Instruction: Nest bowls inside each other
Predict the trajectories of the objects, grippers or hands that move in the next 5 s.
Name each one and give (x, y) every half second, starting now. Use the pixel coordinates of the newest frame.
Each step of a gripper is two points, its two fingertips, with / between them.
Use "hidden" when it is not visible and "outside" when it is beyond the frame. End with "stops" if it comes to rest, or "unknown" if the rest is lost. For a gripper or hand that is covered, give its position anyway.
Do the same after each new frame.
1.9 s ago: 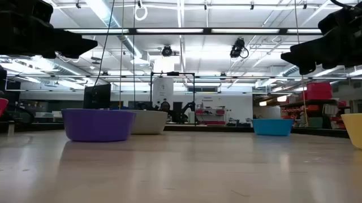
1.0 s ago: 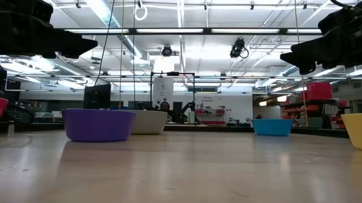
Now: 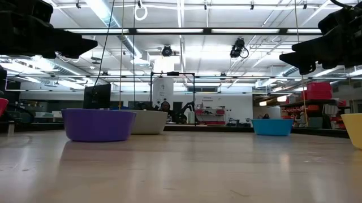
blue bowl: (273, 127) (273, 127) (273, 127) (273, 127) (273, 127) (273, 127) (271, 127) (246, 114) (193, 88) (150, 92) (138, 106)
robot's left gripper: (97, 45)/(82, 39) (96, 44)/(81, 38) (96, 47)/(81, 32) (97, 41)/(83, 25) (101, 59)/(95, 50) (101, 63)/(96, 55) (101, 64)/(96, 56) (101, 64)/(96, 57) (101, 65)/(96, 57) stops
robot's right gripper: (292, 50)/(279, 59) (291, 48)/(279, 56) (282, 50)/(276, 60) (276, 69)/(274, 76) (271, 86)/(273, 89) (269, 116)/(273, 118) (263, 126)/(266, 127) (242, 117)/(242, 117) (187, 61)/(187, 61) (140, 84)/(140, 84) (135, 103)/(135, 103)

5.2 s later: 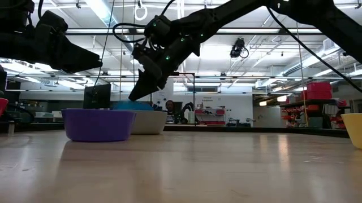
purple bowl: (99, 125) (99, 125) (99, 125) (98, 125) (99, 125) (107, 124) (122, 110) (139, 87) (143, 97) (147, 106) hidden
robot's right gripper: (130, 99)/(132, 100) (125, 98)/(128, 102) (129, 105)/(132, 108) (125, 100)/(130, 105) (122, 107)/(127, 113) (125, 126)/(130, 128) (121, 109)/(121, 109) (147, 84)/(147, 84) (152, 98)/(152, 98) (152, 107)/(153, 107) (144, 104)/(150, 107)

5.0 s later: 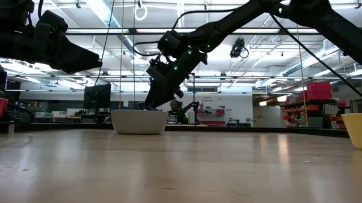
yellow bowl: (357, 131) (357, 131) (357, 131) (357, 131) (357, 131) (338, 127) (286, 113) (180, 76) (149, 95) (149, 108) (148, 119)
robot's right gripper: (144, 104)/(150, 107) (162, 85)/(167, 84) (287, 103)/(288, 99) outside outside outside (278, 102)/(278, 102) (195, 81)/(195, 81) (158, 92)/(158, 92) (159, 111)/(159, 111) (158, 111)/(162, 112)

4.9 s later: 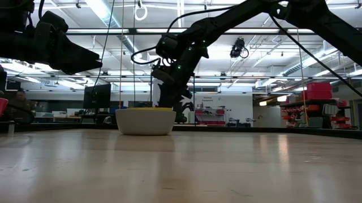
robot's left gripper: (101, 66)/(98, 59) (101, 67)/(96, 59) (102, 80)/(97, 73) (102, 80)/(99, 73) (102, 83)/(100, 77) stops
robot's right gripper: (159, 111)/(162, 112) (144, 83)/(151, 87) outside/(137, 5) (249, 35)/(244, 46) (291, 34)/(280, 40) (284, 38)/(278, 42) (324, 19)/(314, 25) outside (329, 37)/(311, 44) (303, 24)/(289, 32) (301, 29)/(287, 36)

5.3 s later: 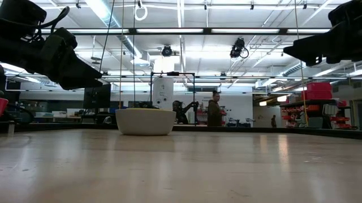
red bowl: (2, 107) (2, 107) (2, 107) (2, 107) (35, 107) (91, 106) (139, 88) (150, 89) (145, 93) (154, 111) (158, 113)
large white bowl: (146, 122) (146, 122) (146, 122) (146, 122) (146, 122) (146, 122) (146, 122) (146, 122) (146, 122) (148, 122) (154, 122)
robot's left gripper: (101, 84)/(101, 76) (92, 89)/(83, 71) (54, 87)/(31, 60) (16, 104)/outside (6, 119)/outside (86, 92)/(86, 92) (145, 65)/(145, 65) (145, 83)/(145, 83) (138, 82)/(138, 82) (151, 101)/(151, 101) (153, 105)/(154, 105)
robot's right gripper: (292, 46)/(282, 52) (292, 50)/(281, 56) (291, 60)/(280, 66) (290, 60)/(281, 66) (290, 61)/(281, 66) (290, 61)/(281, 66) (290, 66)/(280, 70) (291, 69)/(280, 73) stops

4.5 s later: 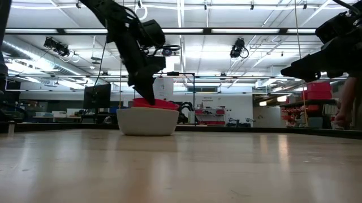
red bowl: (154, 111) (158, 113) (158, 113) (159, 113) (159, 113) stops
robot's left gripper: (151, 101)/(151, 101) (153, 105)/(154, 105) (154, 105)/(159, 102) (159, 74)/(166, 70) (166, 88)/(166, 88) (166, 105)/(166, 105) (132, 63)/(132, 63) (38, 18)/(38, 18) (62, 34)/(62, 34) (93, 25)/(93, 25) (74, 20)/(74, 20)
robot's right gripper: (291, 68)/(280, 74) (290, 68)/(281, 74) (290, 68)/(282, 74) (290, 68)/(281, 74) (293, 67)/(282, 74) (294, 66)/(282, 75) (300, 65)/(284, 75) (314, 62)/(294, 73) (316, 62)/(297, 72) (316, 63)/(297, 73) (323, 61)/(300, 74)

